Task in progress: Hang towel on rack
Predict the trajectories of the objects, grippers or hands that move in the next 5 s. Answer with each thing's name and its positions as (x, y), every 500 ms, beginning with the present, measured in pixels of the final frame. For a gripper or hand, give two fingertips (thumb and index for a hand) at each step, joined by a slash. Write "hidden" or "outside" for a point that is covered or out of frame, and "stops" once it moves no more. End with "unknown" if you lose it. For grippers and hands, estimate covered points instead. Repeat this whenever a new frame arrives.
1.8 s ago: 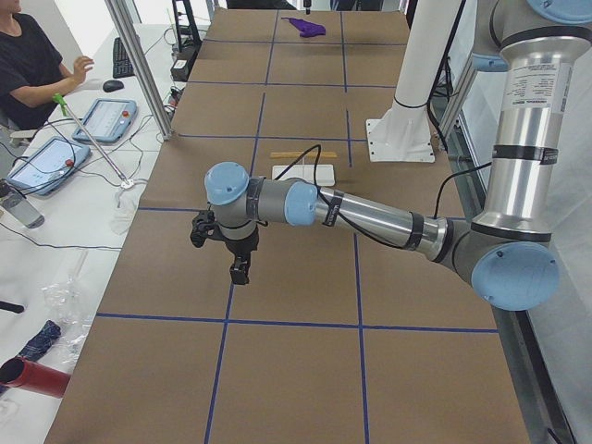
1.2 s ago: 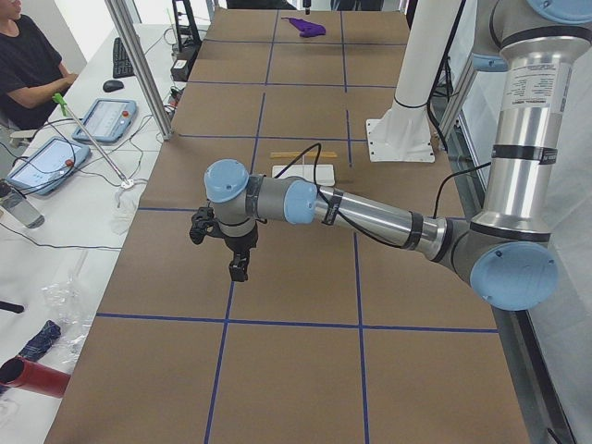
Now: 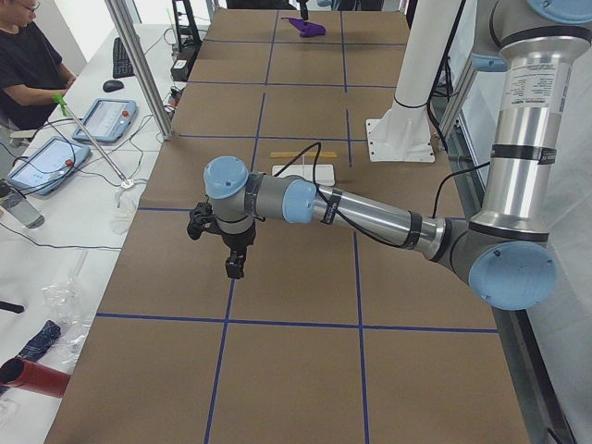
purple towel: (307, 28) (307, 28) (307, 28) (307, 28) (305, 27) (300, 24) (290, 23) (288, 39) (291, 61) (294, 69) (296, 76)
hand (person's right) on the left: (65, 92)/(69, 94) (63, 94)/(67, 99) (63, 93)/(67, 98) (64, 91)/(68, 95) (65, 89)/(69, 92) (64, 88)/(69, 91) (64, 89)/(69, 92) (61, 95)/(65, 99) (57, 103)/(61, 108) (62, 94)/(67, 97) (66, 86)/(72, 87)
robot's left gripper: (240, 275)/(249, 246) (240, 275)/(250, 245) (240, 274)/(250, 245) (240, 274)/(249, 244) (240, 273)/(249, 243) (234, 262)/(245, 234) (231, 230)/(242, 201) (237, 170)/(237, 143) (260, 126)/(251, 103) (277, 104)/(264, 83) (283, 89)/(270, 69)
robot's right gripper: (305, 28)/(302, 20) (305, 31)/(303, 23) (308, 35)/(306, 28) (310, 35)/(309, 33) (308, 33)/(308, 33) (302, 18)/(302, 17) (291, 8)/(291, 8) (283, 21)/(283, 21) (291, 46)/(290, 46) (294, 60)/(294, 60) (294, 62)/(294, 62)

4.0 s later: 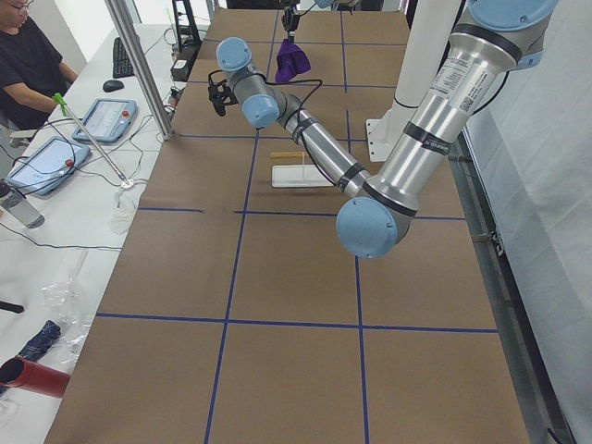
purple towel: (291, 61) (294, 69) (296, 76) (297, 76) (297, 77) (297, 78) (297, 93) (297, 113) (297, 133) (297, 143) (298, 152)
hand (person's right) on the left: (57, 103)/(61, 108) (62, 94)/(67, 97) (66, 86)/(72, 87) (67, 83)/(73, 82) (67, 82)/(73, 81) (61, 96)/(66, 94) (55, 104)/(60, 102) (50, 111)/(55, 109) (45, 117)/(50, 116) stops
robot's left gripper: (259, 127)/(251, 103) (277, 104)/(263, 84) (283, 89)/(270, 70) (286, 85)/(274, 67) (284, 81)/(275, 67) (280, 74)/(280, 73) (280, 73)/(280, 73) (282, 78)/(282, 78) (294, 98)/(294, 97) (304, 144)/(304, 144) (302, 165)/(302, 164)
robot's right gripper: (291, 45)/(290, 45) (294, 60)/(294, 60) (294, 62)/(294, 62) (294, 62)/(294, 62) (295, 63)/(295, 63) (296, 63)/(296, 63) (297, 62)/(294, 63) (298, 54)/(288, 55) (291, 49)/(284, 48) (290, 48)/(283, 46) (287, 46)/(281, 44)

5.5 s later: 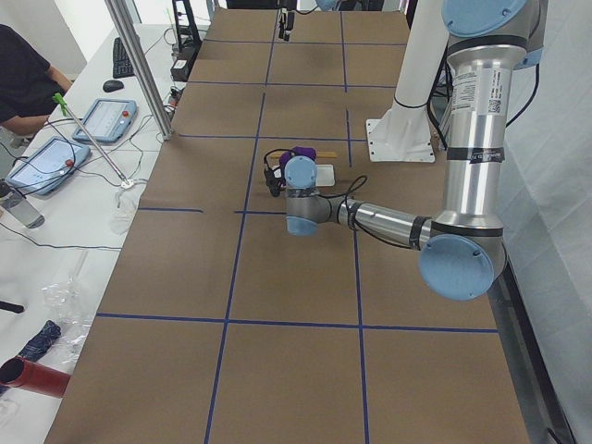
hand (person's right) on the left: (45, 117)/(50, 116) (45, 117)/(50, 116) (45, 117)/(50, 116) (45, 117)/(50, 116) (45, 117)/(50, 116) (45, 117)/(50, 116) (45, 117)/(50, 116) (45, 117)/(50, 116) (45, 117)/(50, 115) (43, 104)/(48, 105) (40, 91)/(45, 95)
robot's left gripper: (300, 178)/(297, 169) (291, 196)/(284, 170) (264, 236)/(266, 209) (230, 286)/(242, 259) (225, 322)/(241, 293) (255, 305)/(266, 274) (254, 299)/(266, 269) (259, 302)/(270, 271) (257, 305)/(268, 274) (259, 308)/(267, 276) (255, 305)/(262, 273)
robot's right gripper: (285, 44)/(280, 41) (279, 35)/(277, 32) (274, 27)/(274, 22) (279, 13)/(276, 5) (286, 9)/(283, 1) (291, 10)/(287, 2) (298, 12)/(295, 4) (307, 15)/(304, 7) (303, 16)/(302, 9) (300, 17)/(301, 10) (298, 16)/(298, 9)

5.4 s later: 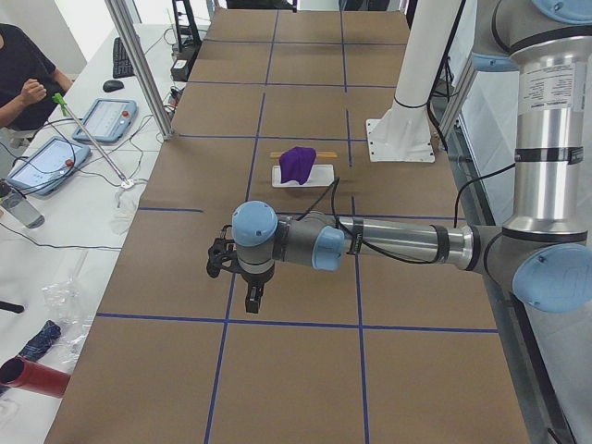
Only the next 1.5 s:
reacher stick with green handle: (94, 142) (93, 138) (91, 133) (89, 129)
hand (person's right) on the left: (38, 81)/(43, 87) (42, 83)/(48, 87) (46, 85)/(52, 88) (50, 87)/(56, 88)

